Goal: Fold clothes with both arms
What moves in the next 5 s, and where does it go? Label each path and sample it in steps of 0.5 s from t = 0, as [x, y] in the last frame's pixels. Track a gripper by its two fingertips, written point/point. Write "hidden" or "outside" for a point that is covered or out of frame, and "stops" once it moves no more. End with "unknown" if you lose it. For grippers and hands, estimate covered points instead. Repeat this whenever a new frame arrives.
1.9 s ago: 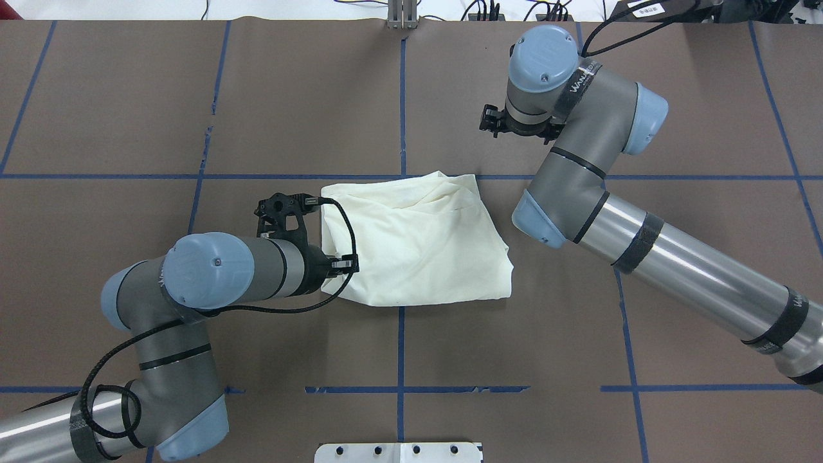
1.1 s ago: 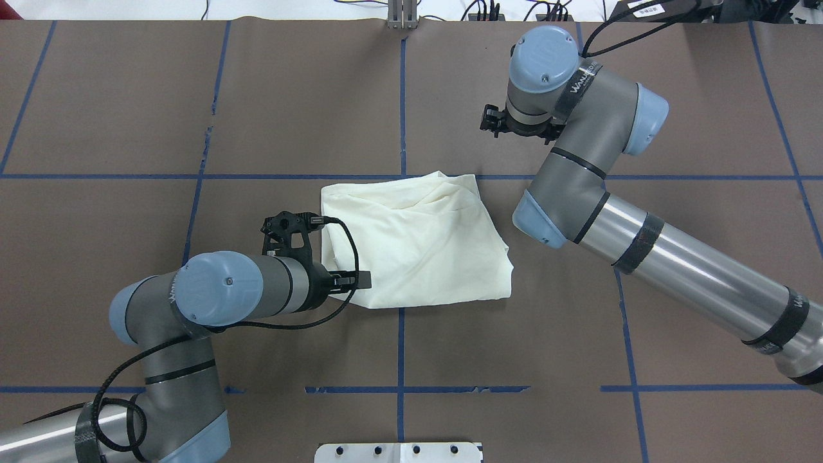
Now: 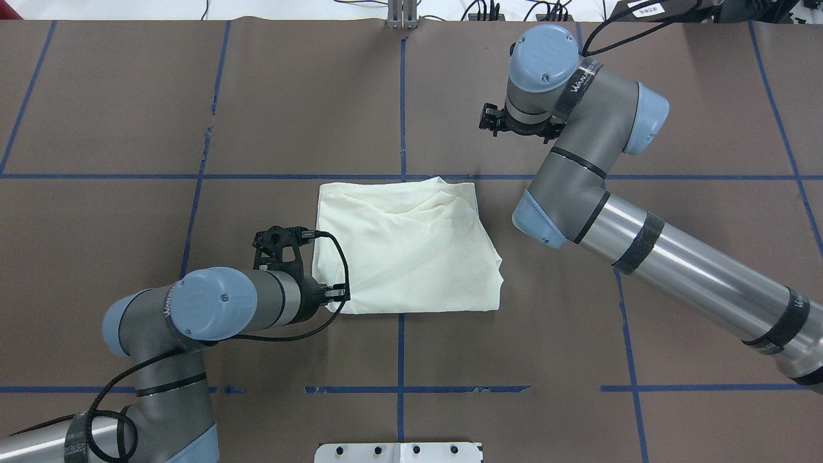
robot's left gripper: [336, 294]/[337, 294] [319, 290]/[358, 286] [327, 287]/[374, 283] [333, 285]/[379, 280] [329, 288]/[373, 284] [328, 288]/[373, 284] [314, 256]/[362, 254] [226, 195]/[280, 204] [88, 137]/[143, 160] outside outside
robot's right gripper: [497, 133]/[543, 139] [496, 133]/[542, 139] [496, 133]/[542, 139] [497, 133]/[543, 139] [498, 134]/[543, 140] [498, 134]/[544, 140] [506, 128]/[553, 133] [631, 115]/[683, 110] outside outside outside

